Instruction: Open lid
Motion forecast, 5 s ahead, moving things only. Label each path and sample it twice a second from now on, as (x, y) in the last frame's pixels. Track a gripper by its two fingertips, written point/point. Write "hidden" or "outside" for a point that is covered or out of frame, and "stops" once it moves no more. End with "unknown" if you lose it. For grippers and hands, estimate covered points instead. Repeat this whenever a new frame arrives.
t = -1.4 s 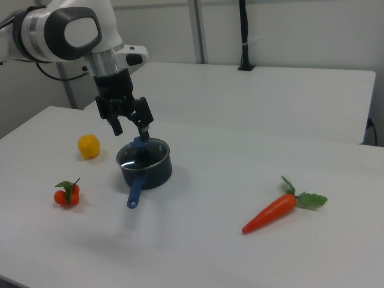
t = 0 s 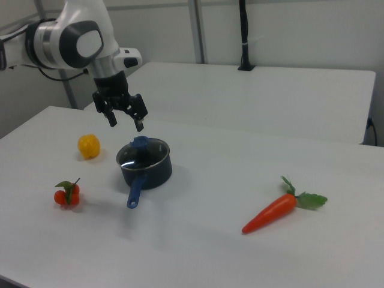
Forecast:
glass lid with blue knob: (143, 153) (143, 153) (143, 153) (143, 153) (143, 153) (143, 152) (143, 149) (164, 154) (183, 161) (191, 182) (198, 202)
gripper: (140, 131)/(116, 126) (153, 137)/(129, 133) (151, 142)/(128, 138) (150, 142)/(126, 138) (151, 146)/(128, 143) (148, 147)/(133, 145) (148, 142)/(133, 140) (151, 131)/(136, 128) (192, 158)/(176, 152) (201, 187)/(185, 180) (204, 198)/(189, 191)

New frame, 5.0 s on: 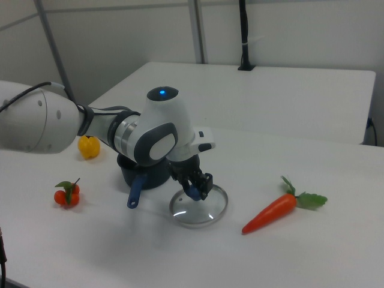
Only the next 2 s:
gripper: (204, 198)/(189, 191) (206, 198)/(187, 190) (207, 183)/(182, 174) (170, 137)/(145, 132) (118, 121)/(92, 118)

